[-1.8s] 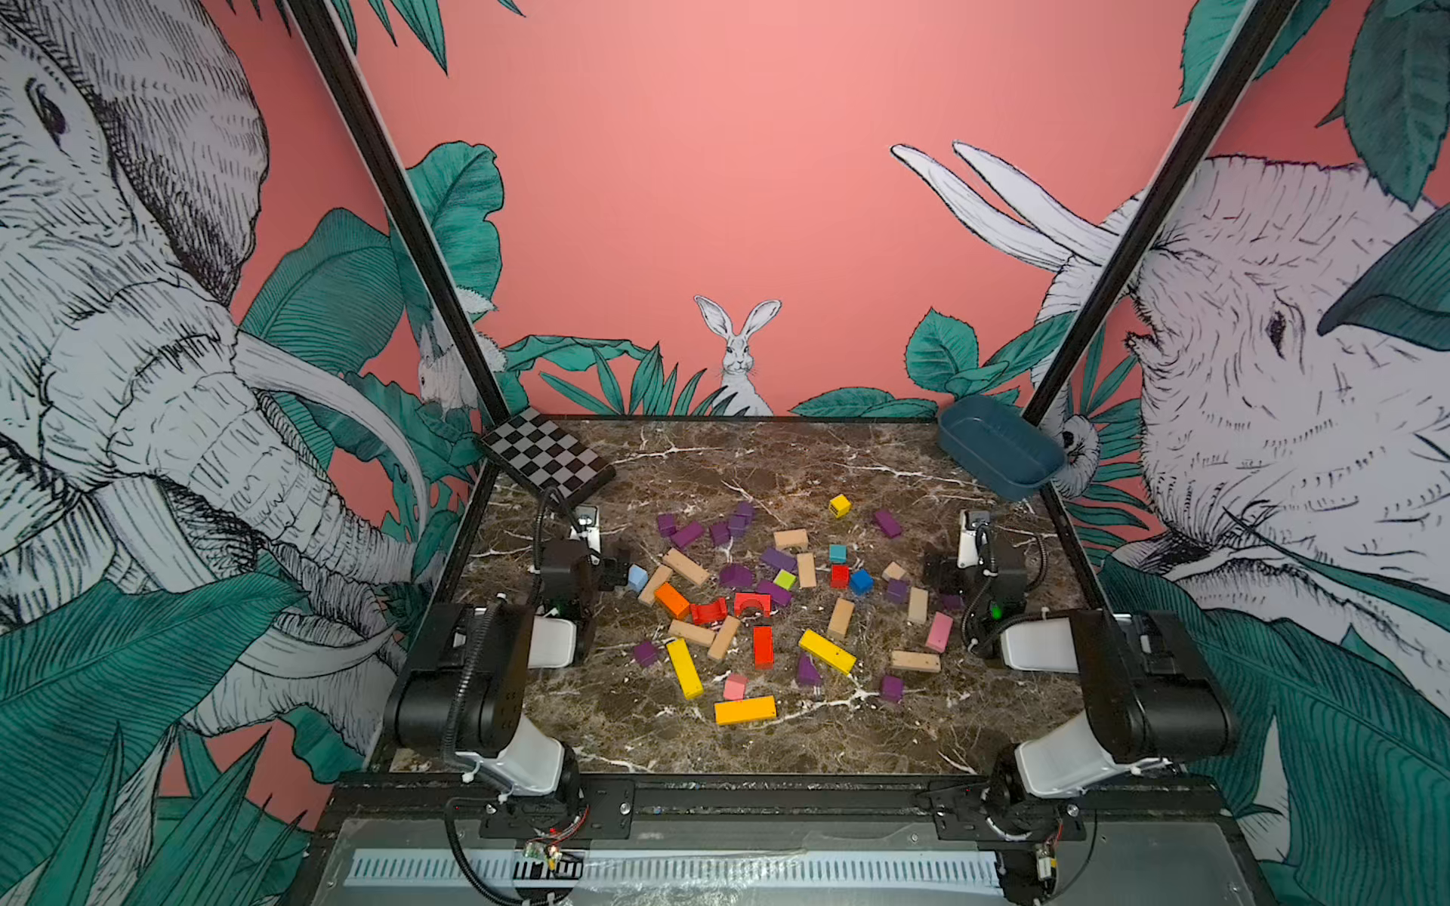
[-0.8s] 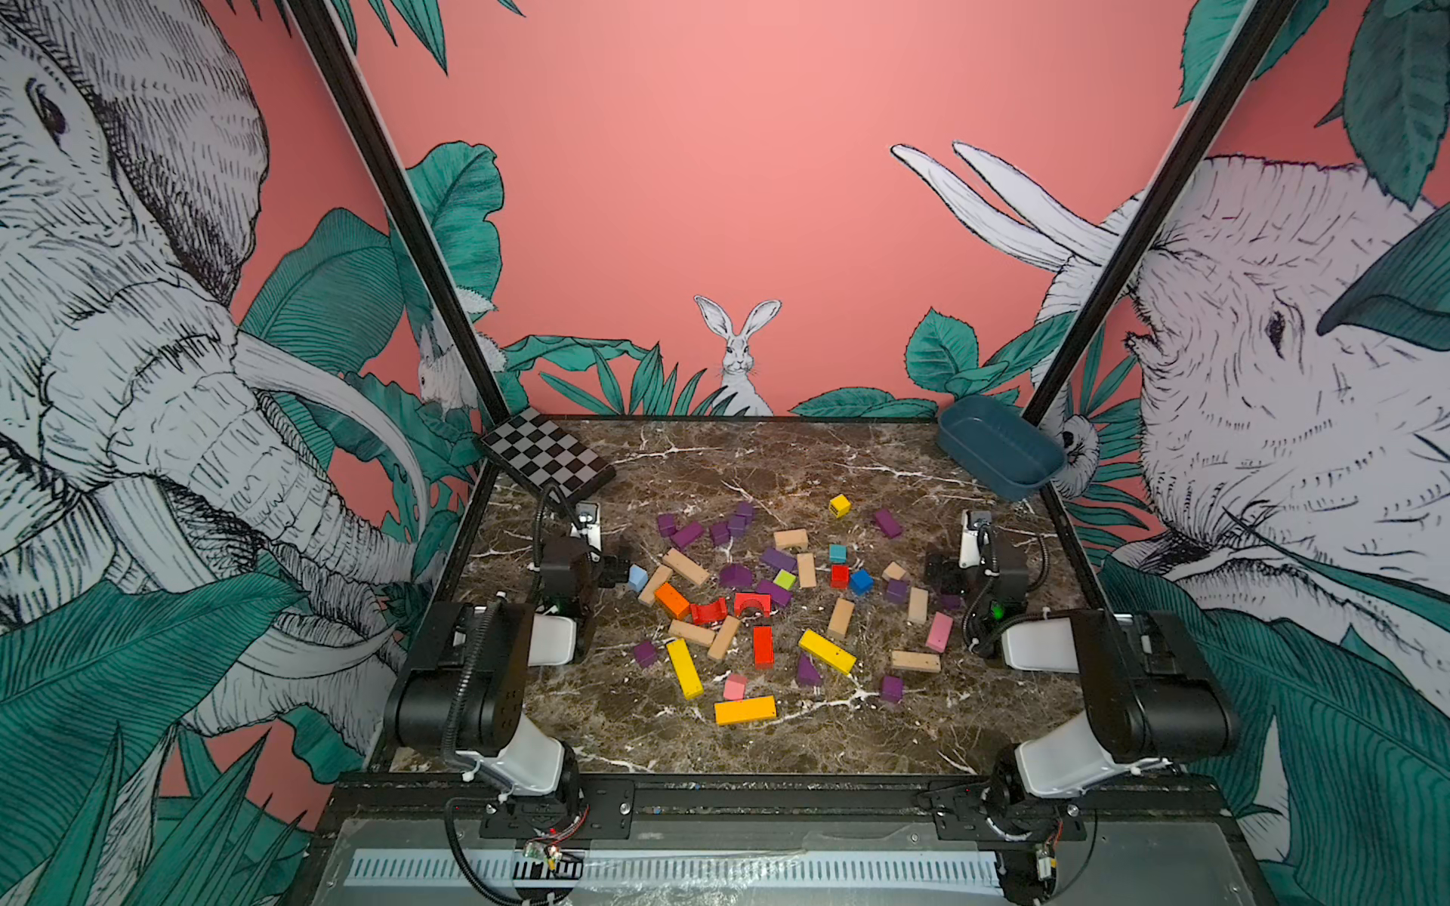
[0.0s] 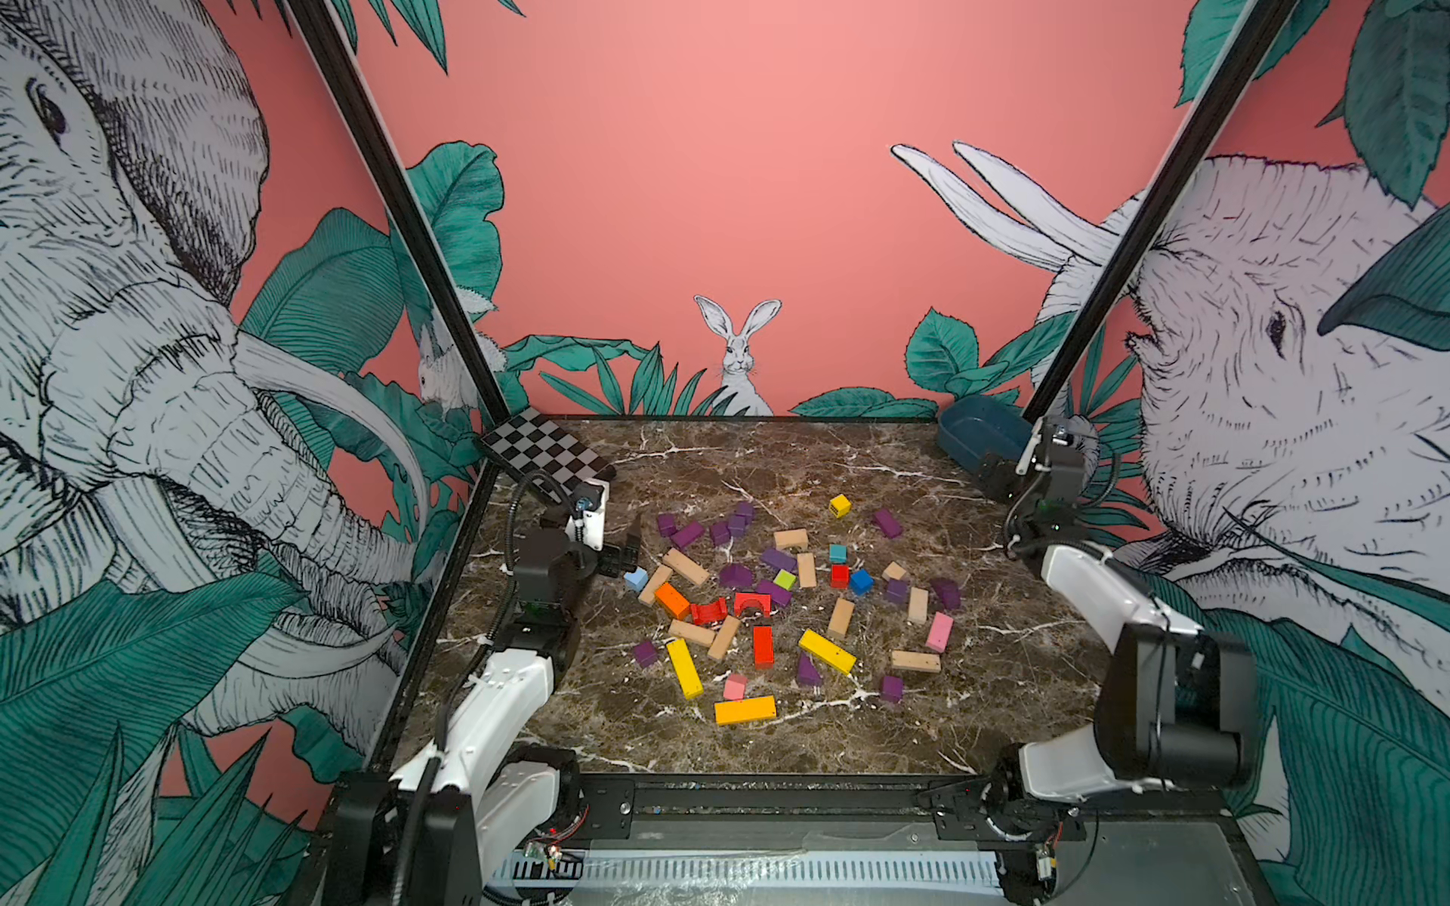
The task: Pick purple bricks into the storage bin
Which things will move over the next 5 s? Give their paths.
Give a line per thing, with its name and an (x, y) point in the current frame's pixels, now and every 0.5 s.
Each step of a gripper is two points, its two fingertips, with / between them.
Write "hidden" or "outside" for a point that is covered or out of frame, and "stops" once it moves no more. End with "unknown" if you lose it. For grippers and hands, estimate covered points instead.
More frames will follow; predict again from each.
teal storage bin: (1001, 446) (1001, 446) (999, 446) (991, 442) (958, 447) (879, 423) (816, 440) (798, 454) stops
left gripper: (632, 569)/(637, 541) (641, 627)/(646, 598) stops
right gripper: (981, 492)/(981, 464) (1017, 476)/(1029, 455) (1022, 478)/(1033, 462) (1020, 469)/(1029, 458) (1003, 465)/(1012, 456) (934, 428)/(941, 421) (870, 444)/(877, 438) (853, 457)/(861, 450) (854, 455)/(870, 446) (886, 503)/(904, 494) (877, 530)/(899, 525)

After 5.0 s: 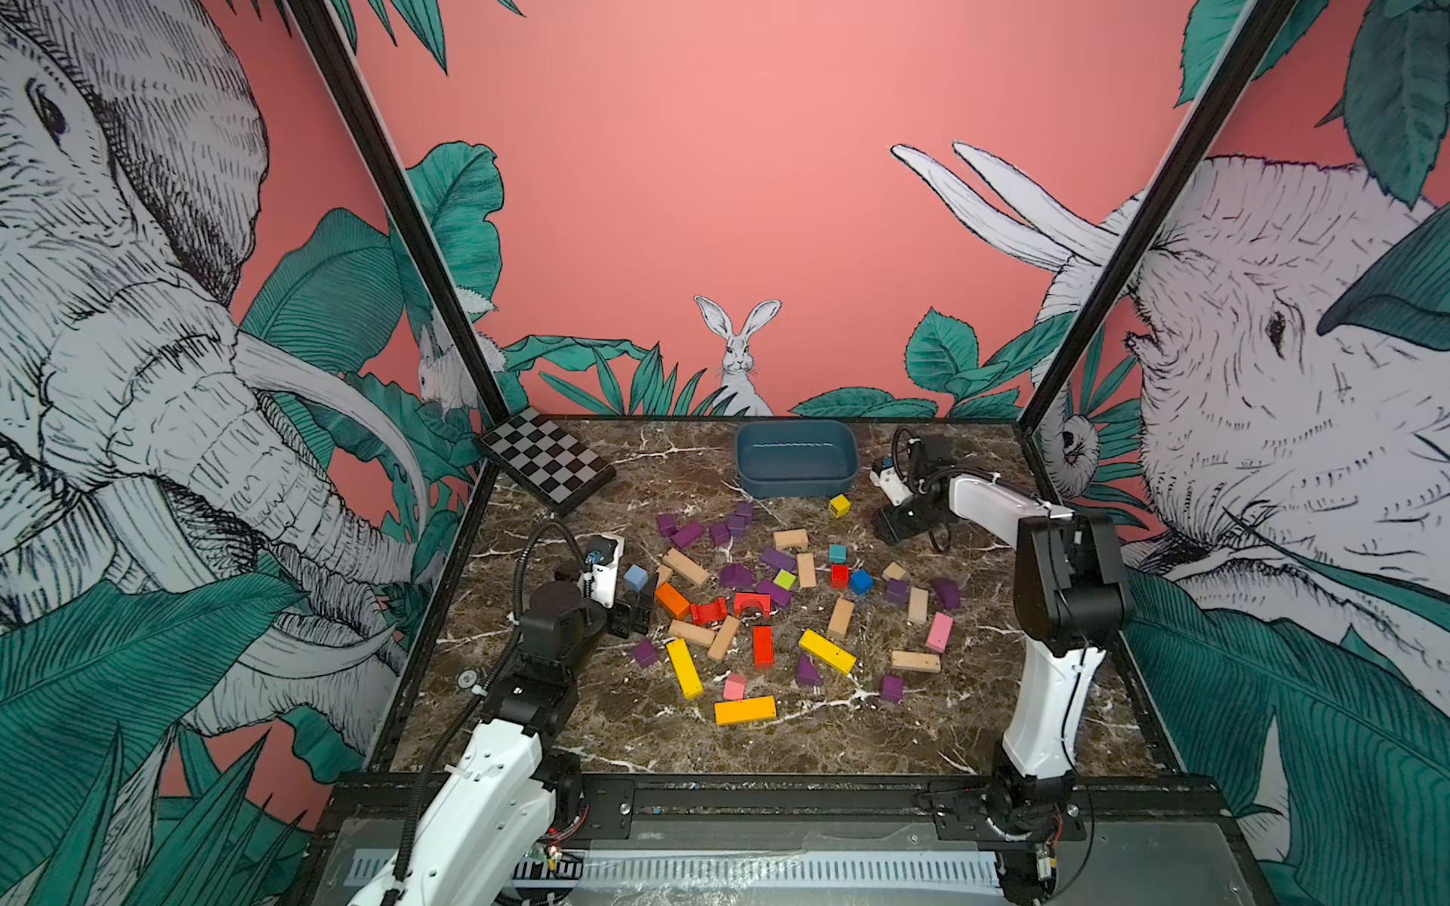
purple rectangular brick: (886, 523) (888, 519) (875, 461) (868, 430) hidden (831, 451) stops
right gripper: (877, 530)/(899, 525) (879, 521)/(897, 519) (866, 463)/(884, 461) (846, 439)/(864, 437) (829, 446)/(847, 444) (822, 451)/(841, 448) (821, 451)/(843, 448) (820, 451)/(845, 448) (825, 451)/(850, 448) (866, 464)/(890, 462) (917, 559)/(943, 556)

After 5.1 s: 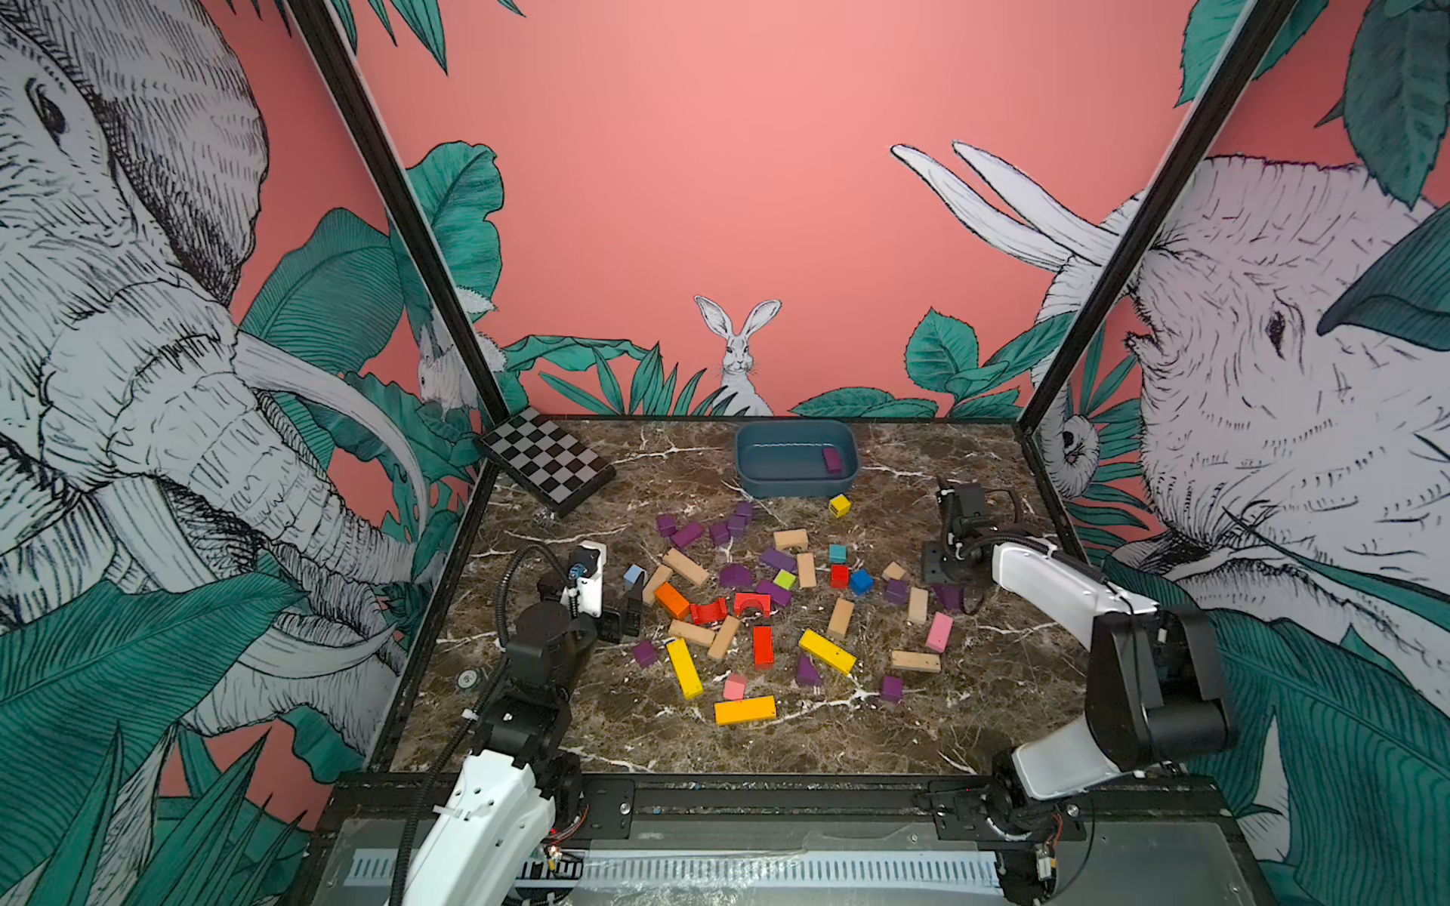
dark purple brick: (947, 593) (947, 593) (947, 593) hidden hidden hidden (820, 453) (820, 453) (813, 460) stops
right gripper: (927, 578)/(954, 575) (931, 584)/(956, 582) (936, 591)/(958, 589) (898, 532)/(917, 530) (854, 464)/(872, 462) (822, 435)/(841, 433) (813, 451)/(831, 448) (813, 446)/(831, 444) (811, 444)/(836, 442) (828, 434)/(853, 432) (866, 512)/(891, 510)

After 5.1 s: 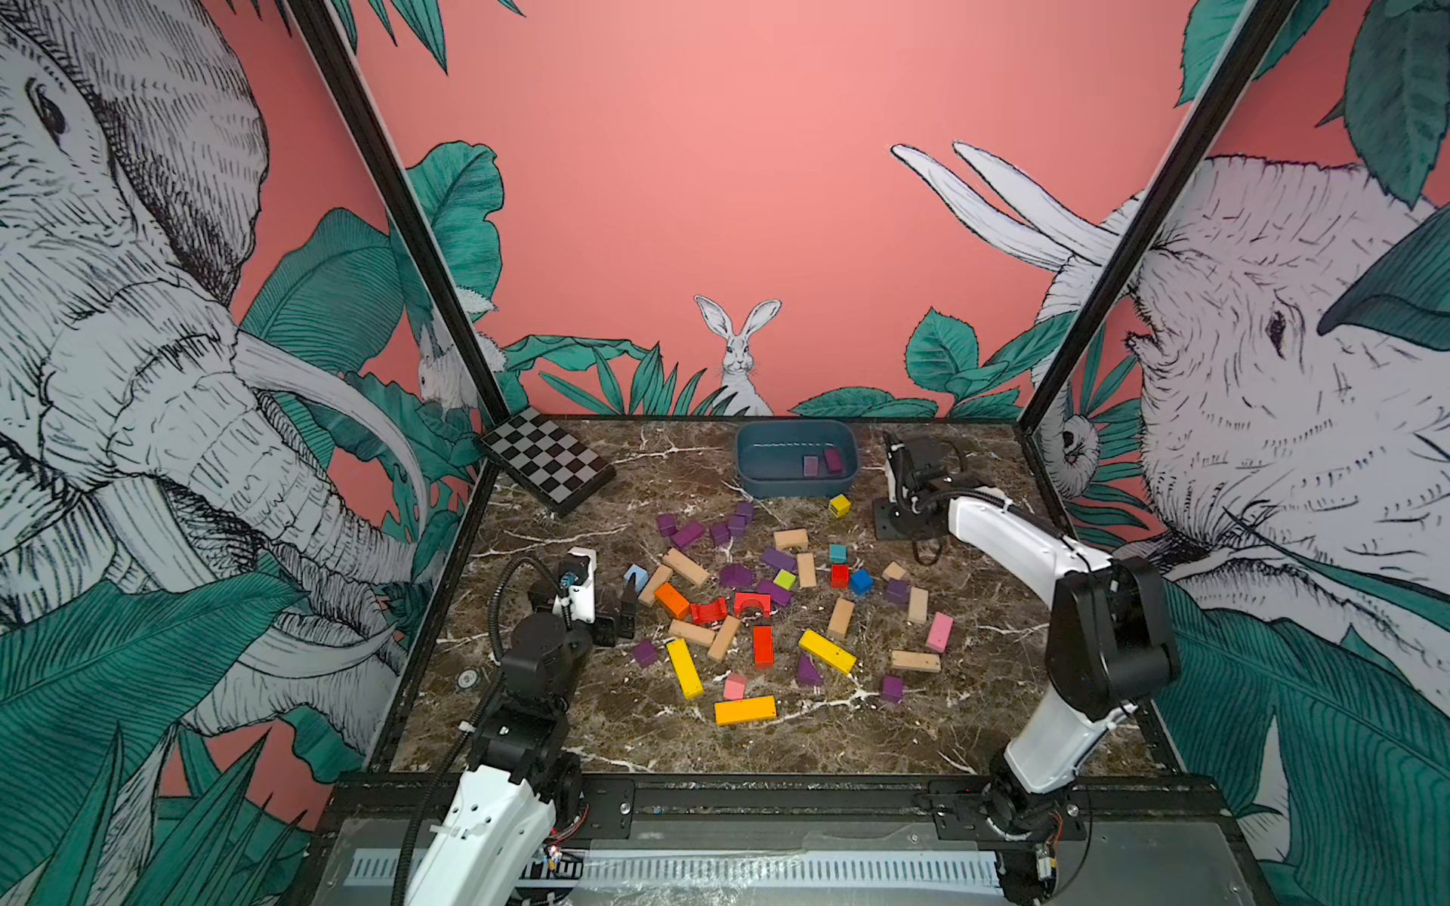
purple cube brick: (895, 591) (895, 591) (895, 591) (895, 591) (895, 591) (895, 598) (895, 590) (890, 553) hidden hidden hidden
right gripper: (874, 532)/(899, 530) (886, 573)/(911, 571) (884, 579)/(910, 576) (882, 584)/(909, 582) (883, 587)/(909, 584) (885, 593)/(907, 591) (885, 584)/(905, 582) (858, 515)/(878, 512) (815, 458)/(833, 456) (784, 444)/(802, 442) (782, 442)/(800, 439)

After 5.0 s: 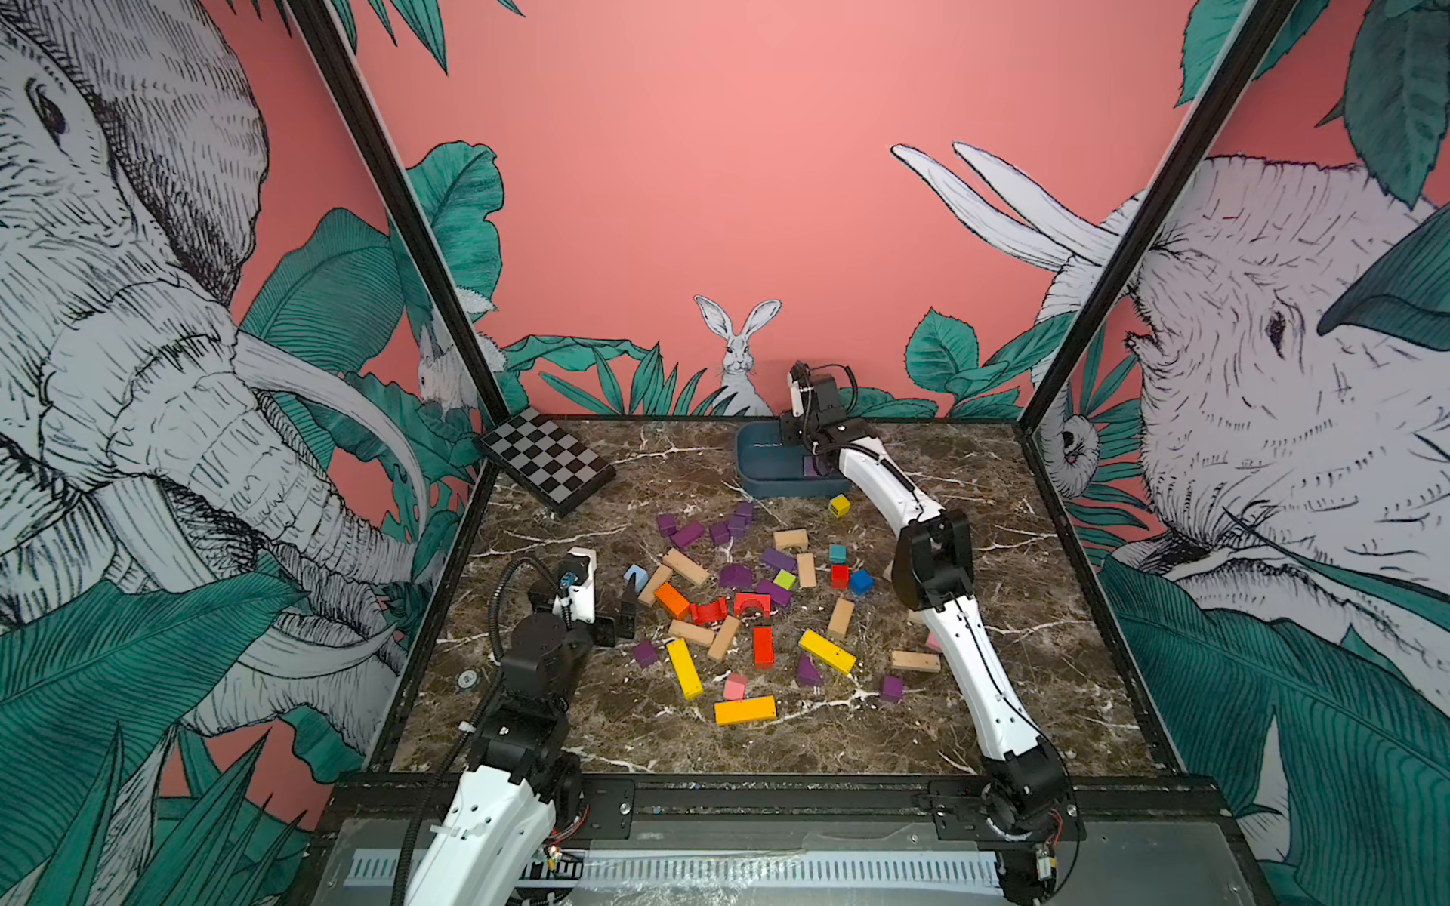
right gripper: (782, 442)/(800, 439) (782, 442)/(802, 439) (782, 442)/(806, 439) (787, 433)/(812, 430) (819, 483)/(844, 481) (854, 605)/(879, 602) (873, 671)/(898, 666) (874, 683)/(899, 679) (874, 689)/(899, 684) (870, 667)/(890, 662) (840, 548)/(860, 543)

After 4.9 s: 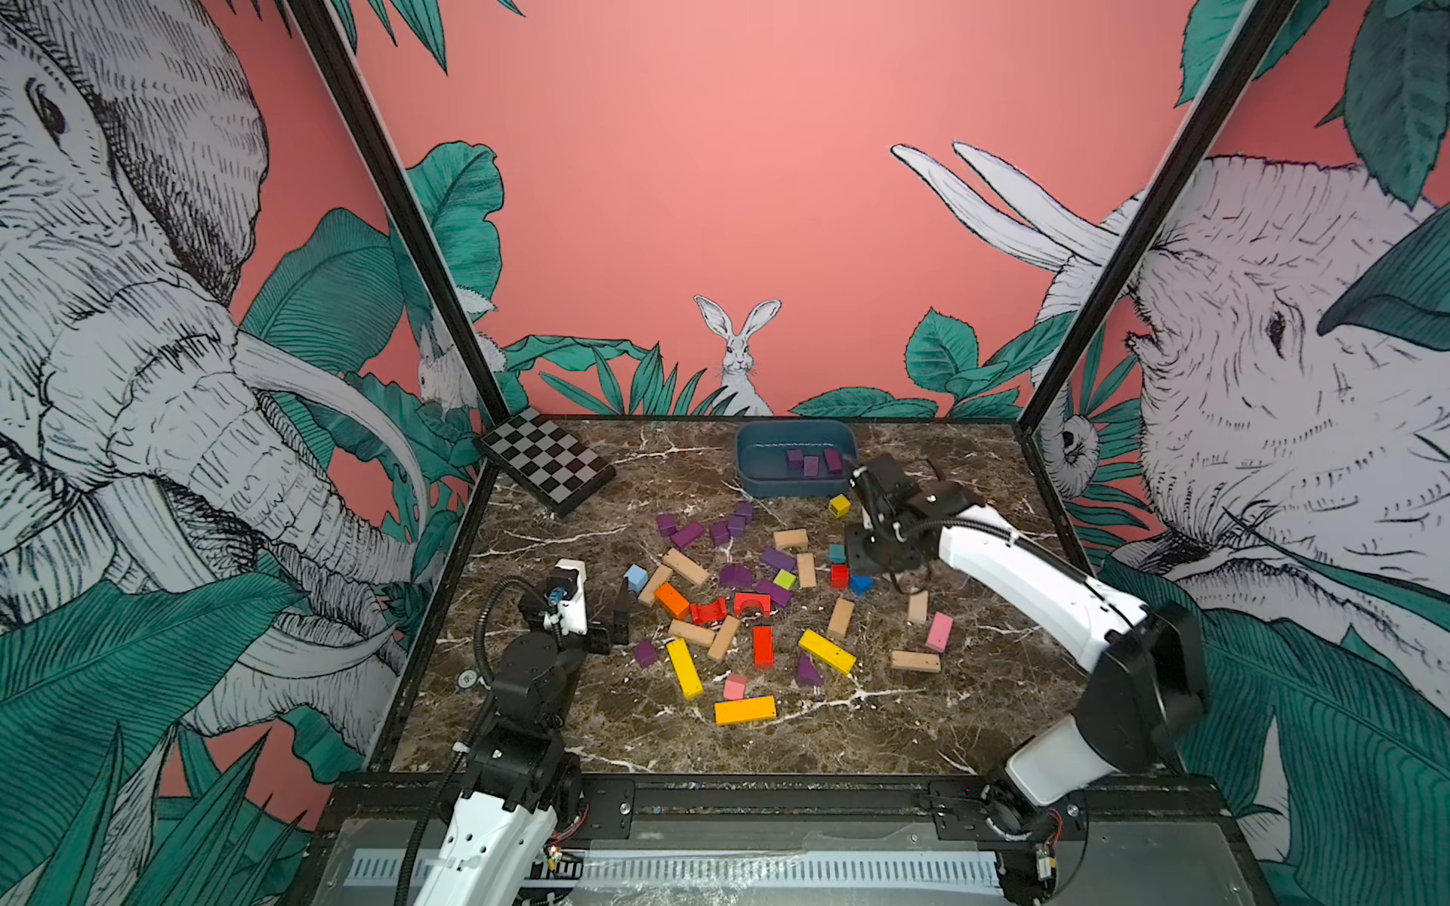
right gripper: (852, 569)/(872, 564) (793, 464)/(811, 460) (778, 463)/(797, 458) (778, 459)/(797, 455) (785, 456)/(803, 451) (781, 457)/(799, 452) (780, 458)/(800, 452) (781, 459)/(803, 451) (802, 451)/(827, 444) (786, 593)/(809, 582) (799, 661)/(822, 650)

